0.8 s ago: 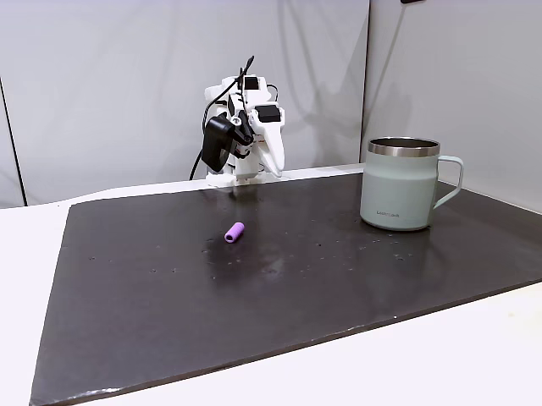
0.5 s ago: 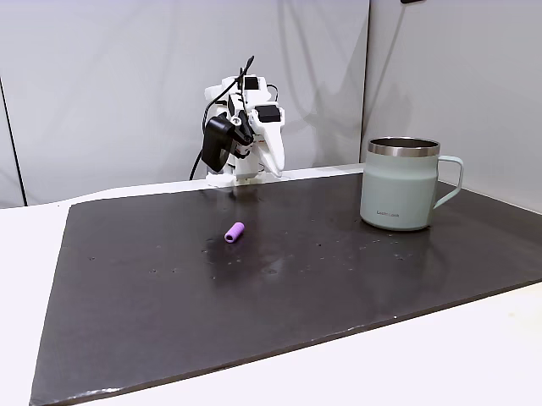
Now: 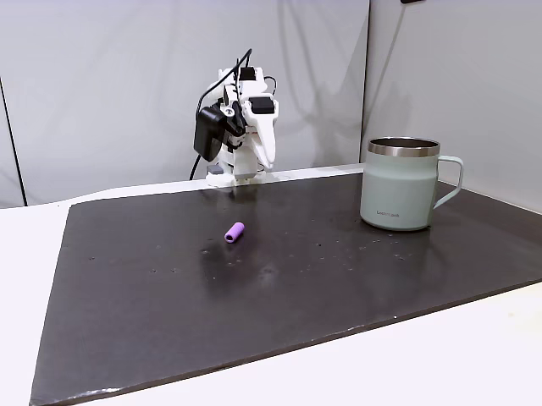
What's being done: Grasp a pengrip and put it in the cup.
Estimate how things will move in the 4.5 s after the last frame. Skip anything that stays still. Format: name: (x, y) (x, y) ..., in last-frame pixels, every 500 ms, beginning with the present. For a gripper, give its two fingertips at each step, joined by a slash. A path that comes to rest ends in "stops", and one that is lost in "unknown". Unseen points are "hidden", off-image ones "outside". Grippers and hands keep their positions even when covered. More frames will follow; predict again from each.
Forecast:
purple pen grip: (235, 233) (235, 233) (235, 233) (235, 233) (235, 233) (231, 223) (273, 140) (353, 86) (395, 97) (406, 117)
white robot gripper: (268, 168)/(272, 164) (251, 134)/(255, 129) (227, 162)/(246, 163) (216, 198)/(243, 205) (218, 227)/(243, 235) (219, 227)/(235, 233) (262, 144)/(274, 142) (343, 90)/(355, 82) (386, 101)/(401, 93) (397, 118)/(417, 111)

